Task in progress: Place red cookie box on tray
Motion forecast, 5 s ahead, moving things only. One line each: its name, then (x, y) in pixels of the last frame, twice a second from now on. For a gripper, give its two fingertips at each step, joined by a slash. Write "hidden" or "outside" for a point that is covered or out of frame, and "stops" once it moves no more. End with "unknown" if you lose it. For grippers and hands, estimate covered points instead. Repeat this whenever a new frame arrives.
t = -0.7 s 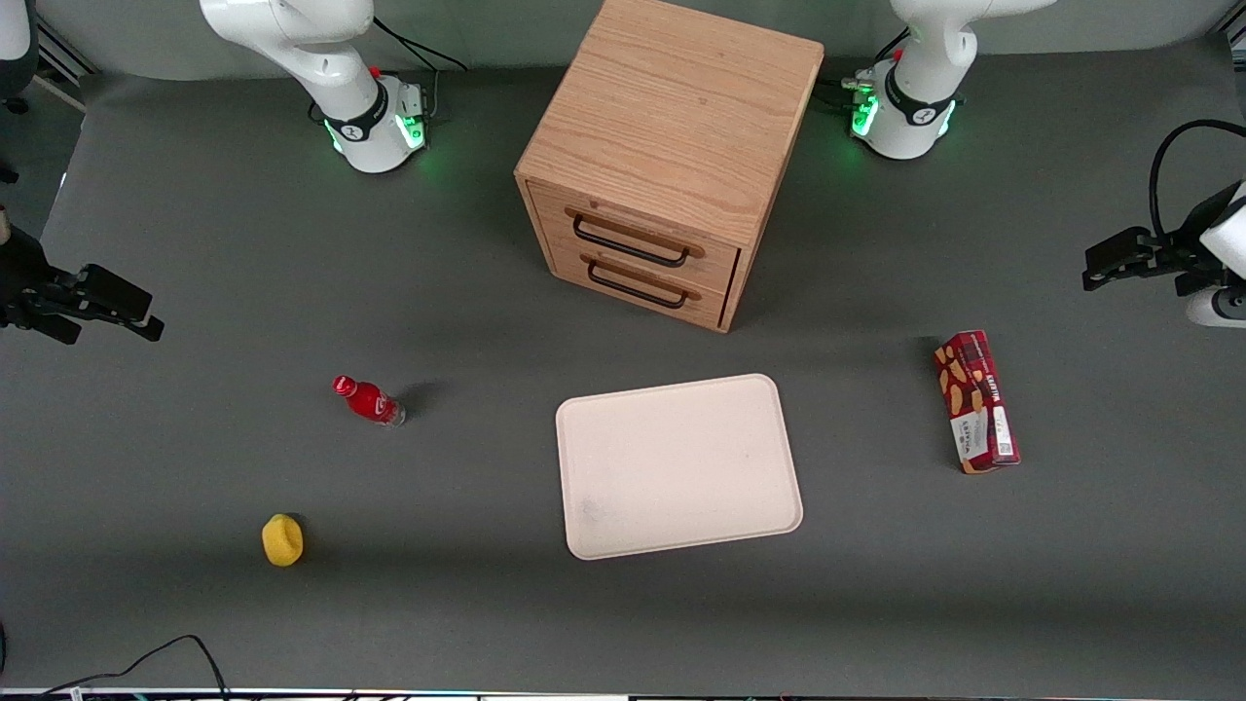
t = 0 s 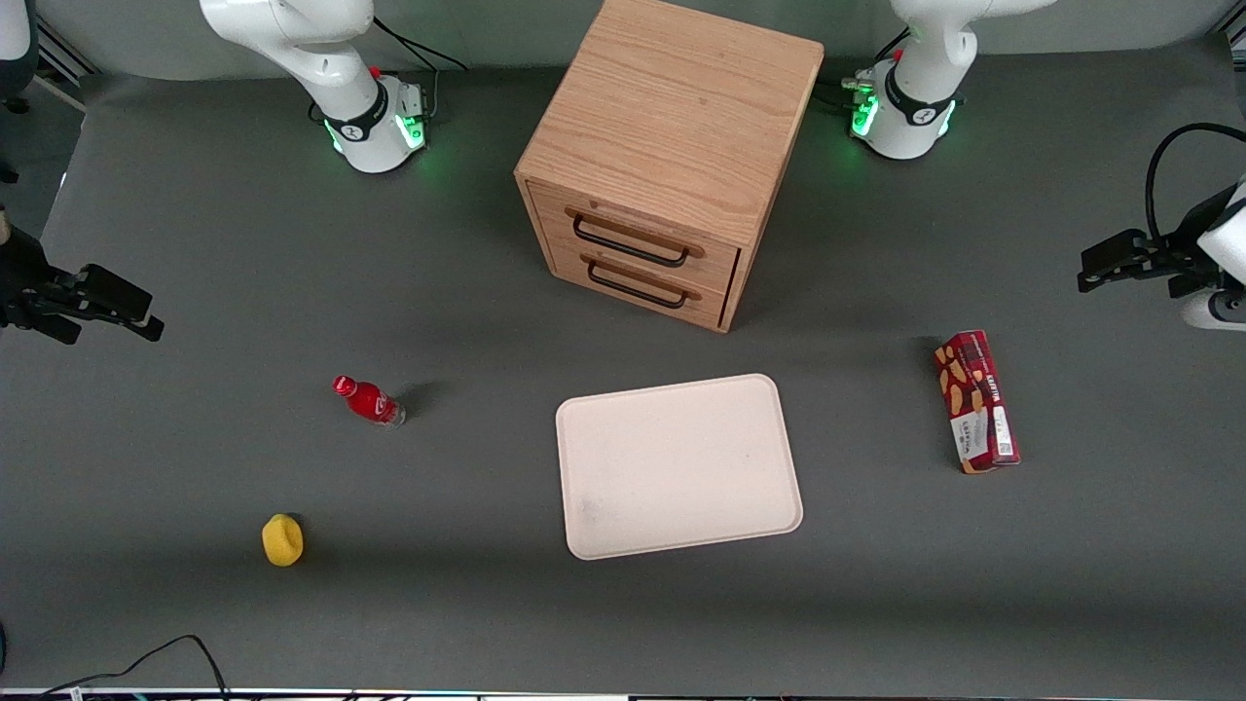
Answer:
red cookie box: (977, 401) (977, 401) (977, 401) (977, 401) (977, 401) (970, 403) (962, 405) (892, 419) (816, 435) (775, 441) (765, 440)
gripper: (1083, 285)/(1167, 290) (1074, 292)/(1156, 297) (1056, 308)/(1133, 313) (1016, 366)/(1083, 370) (972, 396)/(1027, 394) (961, 411)/(995, 409) (970, 413)/(975, 412) (865, 431)/(870, 430) (776, 442)/(780, 442) (778, 455)/(782, 455) (761, 449)/(771, 447)

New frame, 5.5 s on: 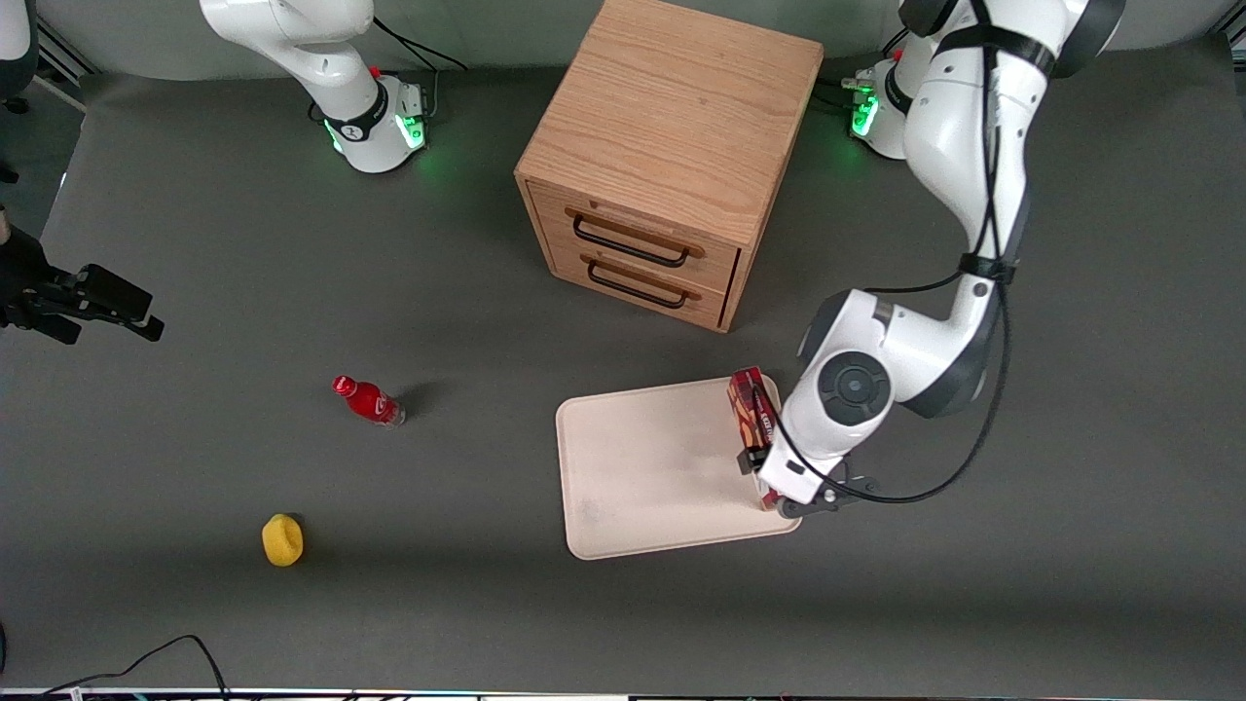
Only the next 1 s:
gripper: (757, 467)/(809, 453) (875, 431)/(940, 421) (1027, 356)/(1102, 351)

